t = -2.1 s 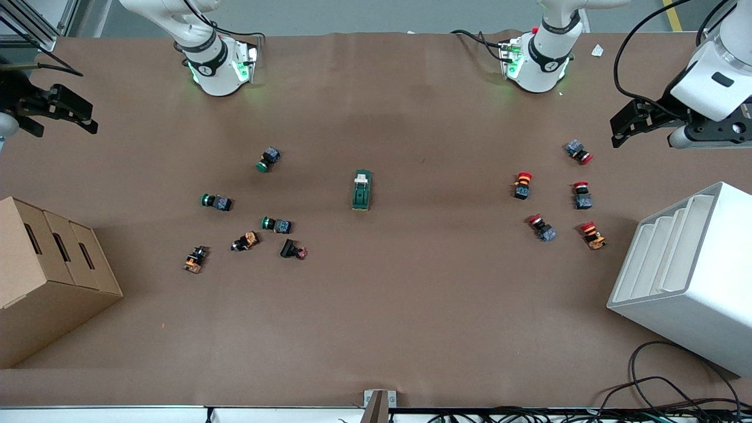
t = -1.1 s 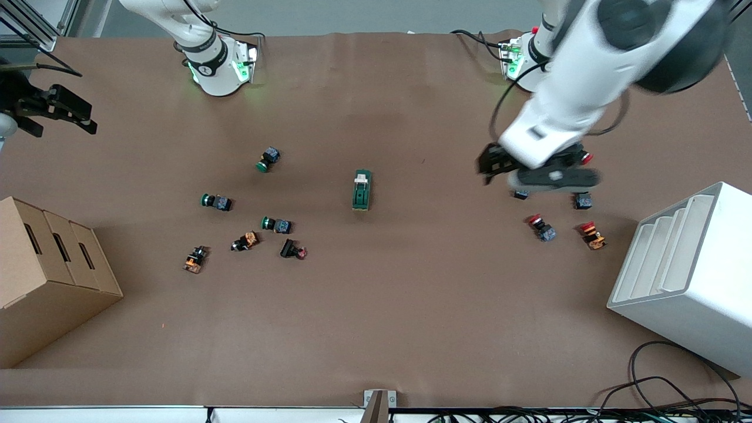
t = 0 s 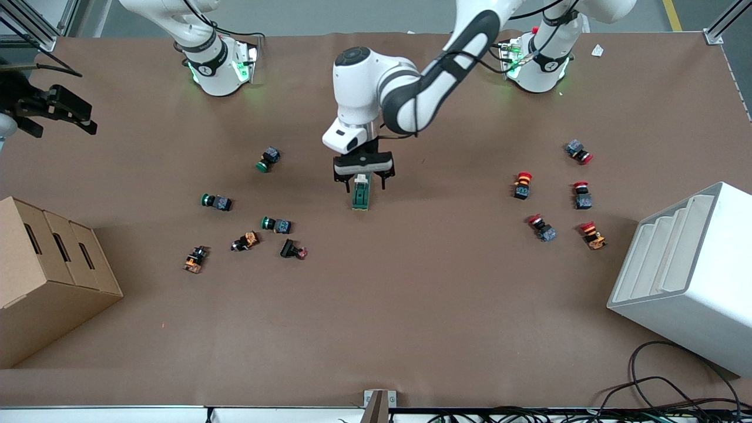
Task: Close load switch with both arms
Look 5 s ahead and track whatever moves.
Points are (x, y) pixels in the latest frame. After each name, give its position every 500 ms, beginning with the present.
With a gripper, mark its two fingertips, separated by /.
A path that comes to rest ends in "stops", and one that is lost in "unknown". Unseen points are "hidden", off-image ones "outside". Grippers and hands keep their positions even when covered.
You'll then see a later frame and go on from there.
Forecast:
robot's right gripper: (44, 133)/(94, 130) (44, 133)/(94, 130) (63, 153)/(110, 149) (116, 202)/(158, 197) (183, 190)/(221, 195) (249, 183)/(282, 198) (303, 173)/(331, 191) (342, 168)/(367, 185) (357, 168)/(379, 186) (362, 173)/(383, 191) (363, 174)/(384, 193)

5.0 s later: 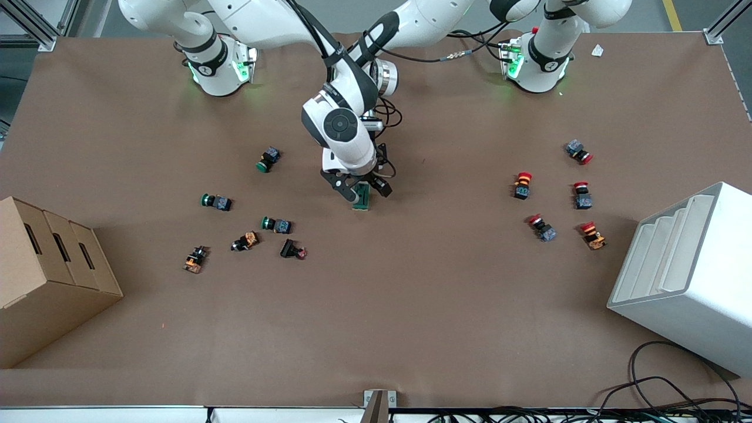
load switch lever with white handle: (361, 183) hidden hidden hidden hidden hidden (360, 202) stops
robot's left gripper: (348, 178)/(376, 179) (348, 178)/(376, 179) (348, 178)/(376, 179) (348, 178)/(376, 179) (348, 178)/(376, 179) (348, 179)/(376, 179) (345, 175)/(374, 172) (343, 184)/(374, 175) (390, 227)/(428, 215) (423, 244)/(464, 233) (521, 223)/(571, 217)
robot's right gripper: (363, 174)/(383, 193) (355, 198)/(376, 217) (356, 202)/(376, 221) (357, 205)/(378, 223) (333, 220)/(357, 236) (254, 237)/(285, 245) (166, 222)/(202, 225) (90, 195)/(130, 196) (85, 188)/(126, 189) (76, 179)/(118, 180) (70, 174)/(113, 175)

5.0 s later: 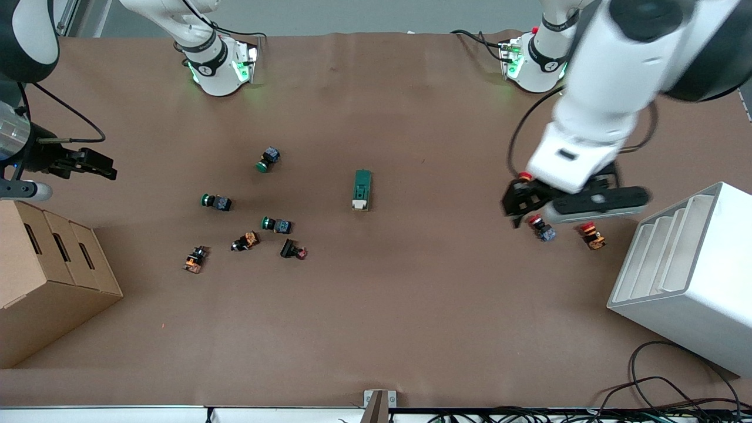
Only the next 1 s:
robot's left gripper: (515, 225)/(565, 219) (609, 173)/(664, 173) (627, 138)/(682, 140)
robot's right gripper: (70, 175)/(113, 176) (68, 173)/(111, 173) (57, 166)/(102, 166)

